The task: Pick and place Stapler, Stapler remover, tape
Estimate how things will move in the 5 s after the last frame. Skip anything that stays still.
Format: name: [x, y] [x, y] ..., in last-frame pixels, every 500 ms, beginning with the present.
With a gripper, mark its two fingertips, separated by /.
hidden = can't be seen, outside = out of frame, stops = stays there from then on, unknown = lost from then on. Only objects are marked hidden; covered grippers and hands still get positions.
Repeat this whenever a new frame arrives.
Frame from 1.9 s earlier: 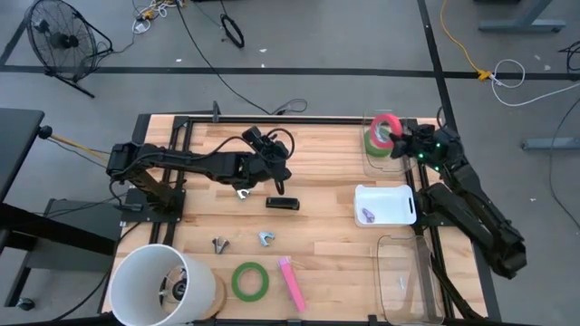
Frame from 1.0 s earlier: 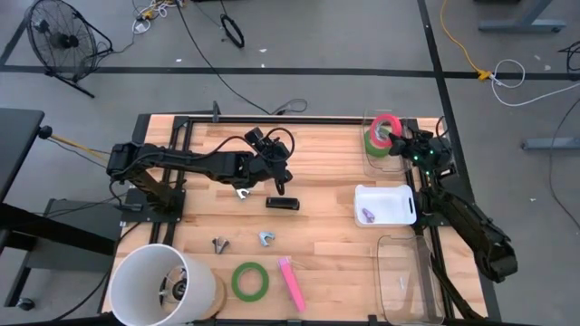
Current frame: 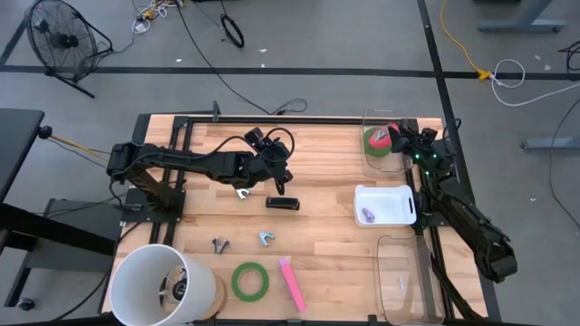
teal staple remover: [242, 191] [242, 191] hidden hidden hidden hidden hidden hidden hidden [292, 183] [307, 177]
robot's left gripper: [280, 139]/[286, 148] [279, 139]/[286, 148] [261, 163]/[264, 173] [242, 172]/[244, 182] [245, 182]/[245, 191] [246, 188]/[246, 197] [246, 193]/[246, 202] [247, 192]/[247, 201] [248, 196]/[248, 198] [282, 181]/[282, 183] [321, 176]/[320, 178]
robot's right gripper: [389, 127]/[398, 127] [382, 131]/[387, 127] [375, 157]/[373, 149] [367, 175]/[363, 165] [358, 180]/[355, 170] [355, 179]/[353, 169] [355, 178]/[353, 168] [355, 178]/[353, 168] [354, 177]/[353, 167] [350, 172]/[350, 163] [346, 171]/[345, 159]

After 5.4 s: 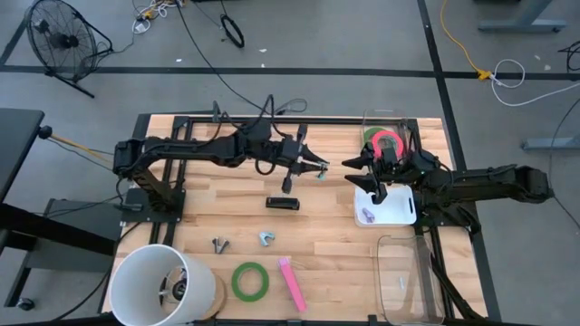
teal staple remover: [322, 170] [336, 172] [336, 176] [336, 177] [332, 174] [333, 228] [337, 282] [339, 292] stops
robot's left gripper: [329, 167]/[328, 169] [342, 169]/[341, 171] [341, 173]/[341, 175] [341, 173]/[341, 176] [341, 161]/[339, 168] [339, 162]/[337, 167] [323, 203]/[321, 206] [321, 236]/[317, 245] [317, 225]/[315, 235] [311, 220]/[309, 230] [309, 219]/[308, 229]
robot's right gripper: [345, 176]/[342, 164] [340, 180]/[337, 167] [339, 178]/[337, 169] [339, 177]/[339, 177] [343, 177]/[343, 176] [346, 177]/[346, 177] [343, 184]/[343, 179] [342, 190]/[342, 183] [343, 242]/[341, 234] [339, 277]/[339, 267] [341, 292]/[343, 281]

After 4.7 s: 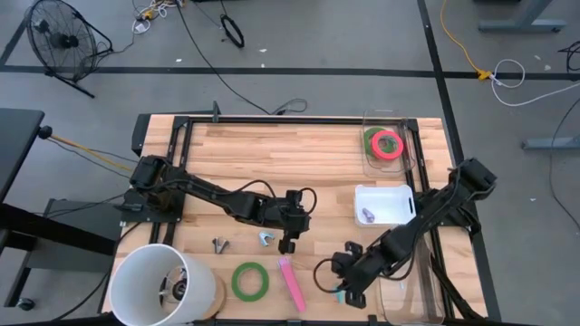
robot's left gripper: [310, 219]/[309, 229] [309, 219]/[308, 228] [309, 219]/[308, 228] [308, 219]/[308, 228] [308, 219]/[307, 229] [307, 219]/[307, 229] [307, 219]/[307, 229] [307, 219]/[306, 229] [280, 208]/[280, 217] [274, 193]/[274, 202] [272, 197]/[273, 206]
robot's right gripper: [339, 287]/[339, 278] [340, 293]/[344, 281] [338, 300]/[343, 288] [335, 295]/[338, 290] [341, 272]/[341, 271] [371, 226]/[372, 225] [388, 210]/[389, 209] [384, 208]/[390, 203] [376, 211]/[381, 204] [369, 212]/[374, 205] [368, 213]/[373, 207]

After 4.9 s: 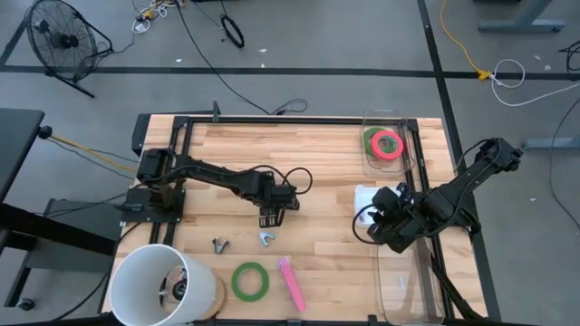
black stapler: [283, 204] [284, 202] [285, 200] [285, 199] [284, 198] [298, 207] [315, 226] [318, 223] [318, 217] [319, 215] [321, 211]
robot's left gripper: [273, 198]/[273, 207] [273, 197]/[274, 205] [269, 190]/[270, 203] [271, 189]/[272, 203] [275, 196]/[276, 202] [286, 204]/[286, 211] [307, 221]/[305, 230] [307, 215]/[305, 224] [310, 210]/[309, 219] [312, 211]/[310, 220] [308, 207]/[305, 223]
robot's right gripper: [369, 213]/[373, 206] [367, 214]/[372, 207] [365, 215]/[369, 208] [364, 214]/[368, 207] [363, 214]/[367, 207] [350, 221]/[353, 213] [335, 227]/[337, 214] [320, 229]/[323, 210] [321, 227]/[324, 209] [316, 218]/[318, 209] [320, 216]/[321, 207]

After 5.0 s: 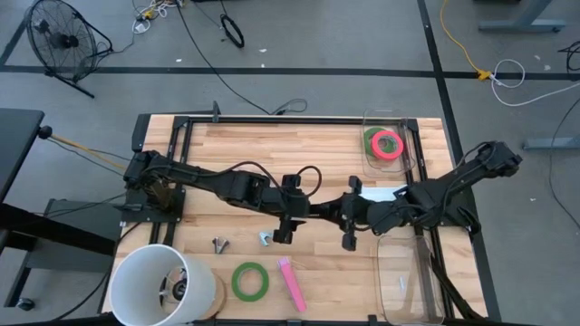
black stapler: [321, 211] [355, 240] [379, 258] [387, 259] [394, 260] [398, 261] [397, 264] [398, 272] [402, 277] stops
robot's left gripper: [308, 207]/[305, 223] [298, 208]/[296, 222] [297, 207]/[296, 221] [297, 207]/[296, 221] [297, 207]/[296, 221] [297, 207]/[295, 221] [297, 207]/[296, 221] [297, 207]/[296, 221] [296, 207]/[295, 221] [262, 215]/[263, 227] [263, 229]/[261, 241]
robot's right gripper: [320, 216]/[321, 207] [354, 233]/[355, 225] [392, 267]/[392, 259] [395, 257]/[399, 250] [397, 254]/[402, 248] [394, 260]/[399, 255] [391, 260]/[397, 255] [388, 270]/[402, 256] [389, 266]/[400, 252] [364, 255]/[370, 237] [349, 246]/[355, 226]

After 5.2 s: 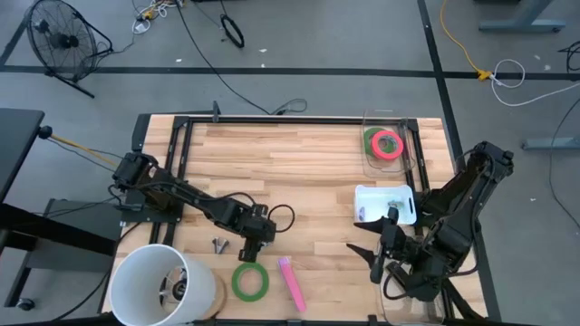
light blue staple remover: [266, 238] hidden hidden hidden [298, 253] [297, 259] [296, 263] [294, 266] [292, 267] [295, 267] [310, 263]
robot's left gripper: [267, 233]/[264, 244] [270, 229]/[268, 240] [270, 235]/[270, 237] [293, 232]/[292, 234] [311, 249]/[309, 252] [309, 257]/[307, 260] [308, 260]/[306, 262] [307, 261]/[305, 264] [304, 265]/[302, 267] [309, 258]/[301, 270] [302, 249]/[293, 262]
robot's right gripper: [347, 244]/[354, 225] [347, 244]/[354, 225] [347, 244]/[354, 225] [345, 245]/[351, 226] [330, 246]/[337, 226] [319, 256]/[323, 233] [304, 267]/[302, 242] [295, 272]/[292, 247] [294, 268]/[293, 265] [296, 270]/[296, 268] [321, 254]/[321, 252]

